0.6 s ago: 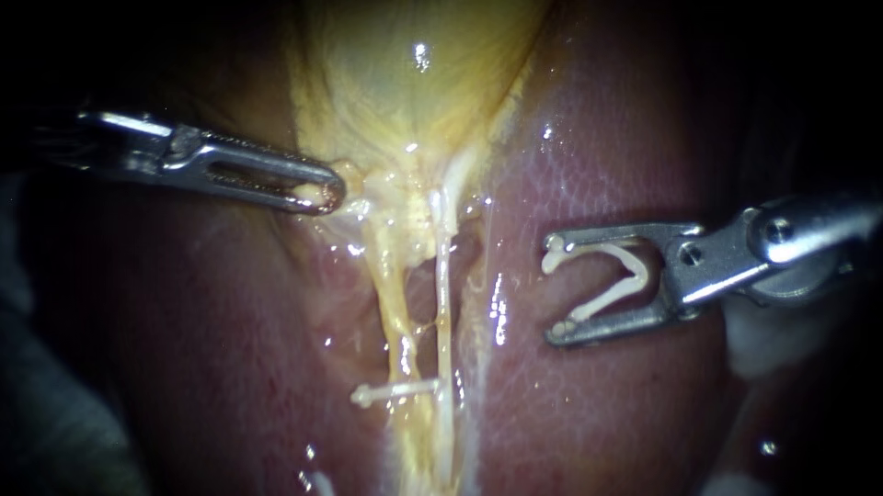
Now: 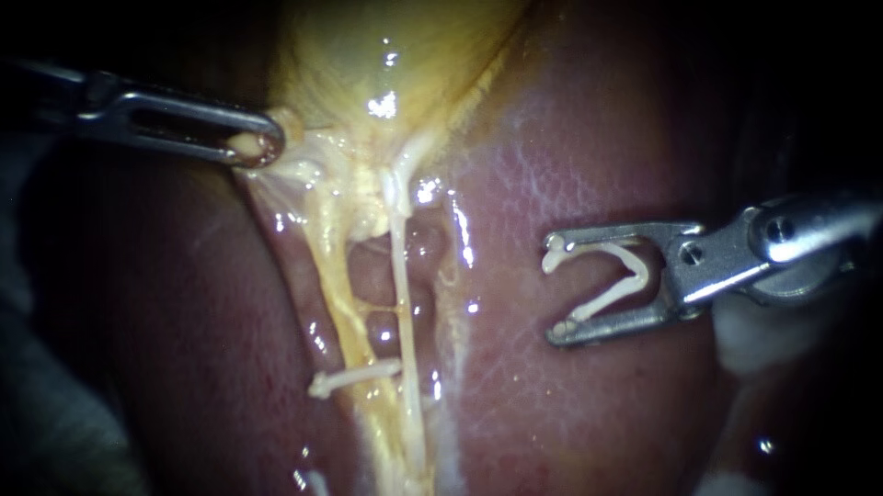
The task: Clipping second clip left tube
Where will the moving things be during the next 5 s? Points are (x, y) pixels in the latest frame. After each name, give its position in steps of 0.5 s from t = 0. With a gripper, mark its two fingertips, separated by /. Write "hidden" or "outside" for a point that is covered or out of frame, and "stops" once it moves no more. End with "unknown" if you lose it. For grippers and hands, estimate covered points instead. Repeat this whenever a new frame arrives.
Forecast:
white surgical clip: (596, 282) (543, 302) (490, 322) (444, 336) (430, 327) (416, 319) (392, 323) (362, 336) (335, 351) (324, 362) (320, 376)
yellow tube (cystic duct): (355, 344) (351, 343) (348, 342) (345, 342) (345, 343) (345, 344) (345, 344) (345, 344) (338, 346) (332, 351) (328, 358)
right gripper: (546, 242)/(548, 336) (495, 264)/(495, 356) (444, 285)/(442, 377) (400, 301)/(397, 390) (387, 295)/(384, 378) (374, 290)/(371, 366) (350, 296)/(344, 370) (319, 309)/(308, 385) (291, 320)/(288, 399) (279, 333)/(274, 410) (273, 347)/(268, 422)

